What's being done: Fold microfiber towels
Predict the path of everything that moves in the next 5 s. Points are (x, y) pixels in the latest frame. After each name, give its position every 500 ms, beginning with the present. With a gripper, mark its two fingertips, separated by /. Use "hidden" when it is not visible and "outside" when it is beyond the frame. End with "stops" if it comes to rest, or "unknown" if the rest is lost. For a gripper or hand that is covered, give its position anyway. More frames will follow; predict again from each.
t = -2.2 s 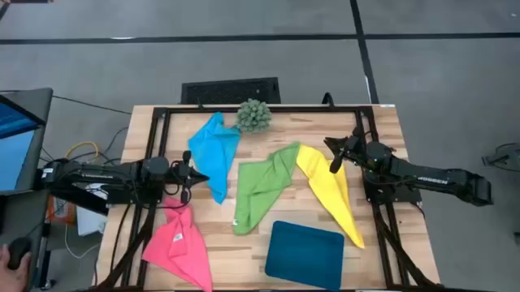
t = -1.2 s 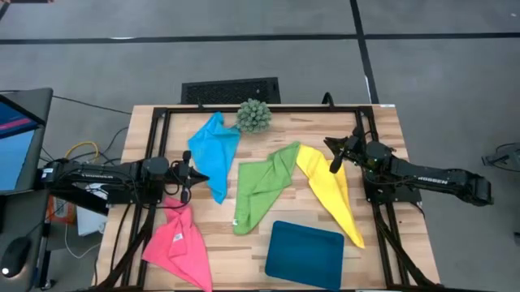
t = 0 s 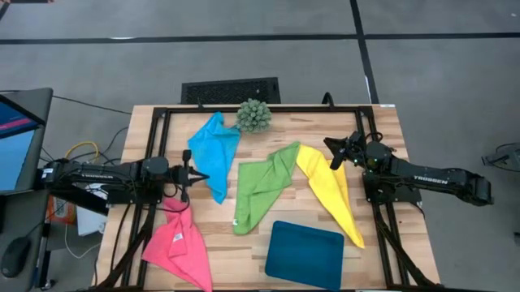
robot's left gripper: (210, 179)/(210, 179) (211, 170)/(211, 170) (207, 155)/(207, 155) (204, 145)/(206, 149) (222, 150)/(226, 157) (241, 153)/(245, 161) (245, 158)/(248, 165) (244, 161)/(246, 166) (246, 163)/(246, 163) (255, 154)/(255, 154) (257, 151)/(257, 151)
robot's right gripper: (323, 140)/(325, 138) (324, 139)/(326, 137) (324, 136)/(326, 134) (326, 129)/(328, 126) (318, 130)/(320, 127) (316, 131)/(318, 128) (316, 131)/(318, 129) (316, 131)/(318, 129) (313, 137)/(315, 134) (296, 156)/(297, 153) (278, 172)/(279, 168)

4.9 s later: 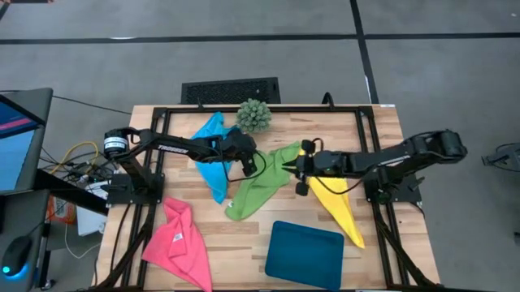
green microfiber towel: (261, 178) (261, 178) (261, 178) (261, 177) (263, 176) (266, 173) (276, 168) stops
robot's right gripper: (281, 169)/(282, 164) (263, 179)/(264, 173) (256, 189)/(256, 181) (256, 182)/(257, 178) (260, 179)/(260, 179) (289, 174)/(289, 174) (312, 163)/(313, 162) (289, 167)/(291, 159) (267, 186)/(267, 178) (260, 194)/(259, 186) (262, 193)/(262, 185)

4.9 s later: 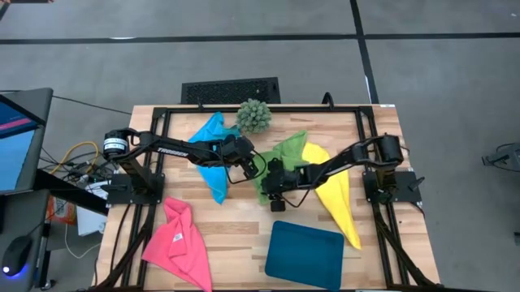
green microfiber towel: (278, 167) (278, 167) (277, 167) (276, 166) (275, 165) (273, 159) (270, 151) (269, 142) (268, 133) (270, 124) (266, 144)
robot's left gripper: (254, 155)/(254, 155) (254, 156)/(254, 156) (253, 155)/(253, 155) (251, 154)/(251, 154) (248, 152)/(248, 152) (250, 155)/(250, 155) (234, 130)/(234, 130) (224, 125)/(224, 125) (219, 110)/(219, 110) (217, 106)/(217, 106) (221, 139)/(221, 139)
robot's right gripper: (262, 193)/(262, 185) (262, 191)/(262, 188) (260, 191)/(259, 189) (264, 185)/(263, 183) (269, 184)/(269, 182) (278, 163)/(278, 162) (296, 136)/(296, 135) (306, 123)/(307, 122) (308, 110)/(309, 109) (307, 105)/(308, 104) (301, 137)/(302, 136)

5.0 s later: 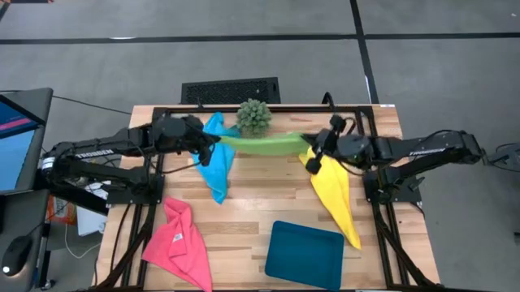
green microfiber towel: (266, 144) (269, 160) (270, 166) stops
robot's left gripper: (221, 139)/(221, 139) (222, 161)/(222, 161) (227, 155)/(227, 155) (229, 147)/(229, 147) (232, 148)/(232, 148) (233, 150)/(233, 150) (235, 151)/(235, 151) (232, 143)/(235, 145) (243, 158)/(245, 163) (245, 169)/(247, 174) (246, 177)/(247, 182)
robot's right gripper: (301, 137)/(302, 136) (300, 169)/(301, 167) (306, 158)/(307, 157) (303, 154)/(304, 153) (300, 158)/(302, 157) (305, 163)/(307, 162) (307, 162)/(309, 160) (307, 159)/(312, 156) (299, 169)/(302, 162) (299, 159)/(302, 152) (298, 157)/(300, 151)

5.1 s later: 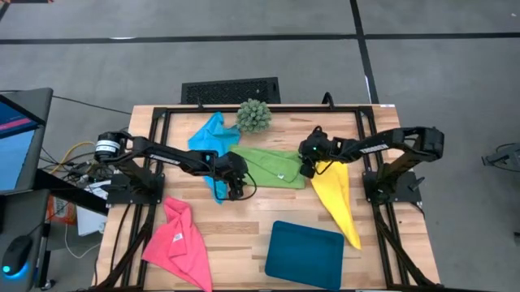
robot's left gripper: (246, 177)/(247, 183) (246, 175)/(247, 181) (238, 151)/(240, 157) (236, 149)/(237, 155) (236, 149)/(236, 155) (234, 150)/(235, 156) (231, 148)/(231, 154) (233, 146)/(232, 152) (230, 149)/(229, 155) (232, 145)/(231, 151) (235, 146)/(234, 151)
robot's right gripper: (299, 157)/(301, 151) (301, 142)/(303, 140) (297, 156)/(299, 148) (296, 171)/(296, 163) (296, 175)/(295, 167) (295, 171)/(295, 167) stops

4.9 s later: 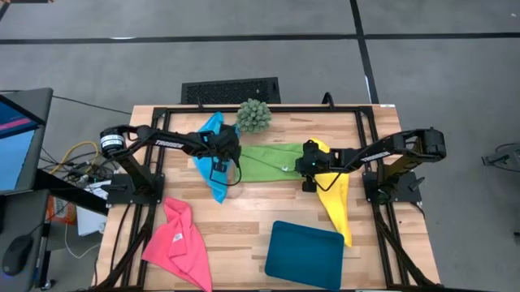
robot's left gripper: (234, 146)/(233, 152) (235, 149)/(235, 151) (234, 149)/(233, 154) (234, 146)/(232, 152) (234, 146)/(233, 150) (233, 147)/(233, 147) (235, 143)/(235, 143) (235, 154)/(235, 154) (238, 177)/(238, 177) (239, 193)/(239, 193) (239, 177)/(239, 177)
robot's right gripper: (295, 170)/(295, 168) (295, 170)/(295, 168) (295, 170)/(295, 168) (295, 170)/(295, 168) (295, 170)/(295, 168) (295, 170)/(295, 168) (295, 166)/(296, 164) (298, 169)/(298, 166) (299, 191)/(299, 189) (302, 196)/(302, 194) (306, 174)/(307, 172)

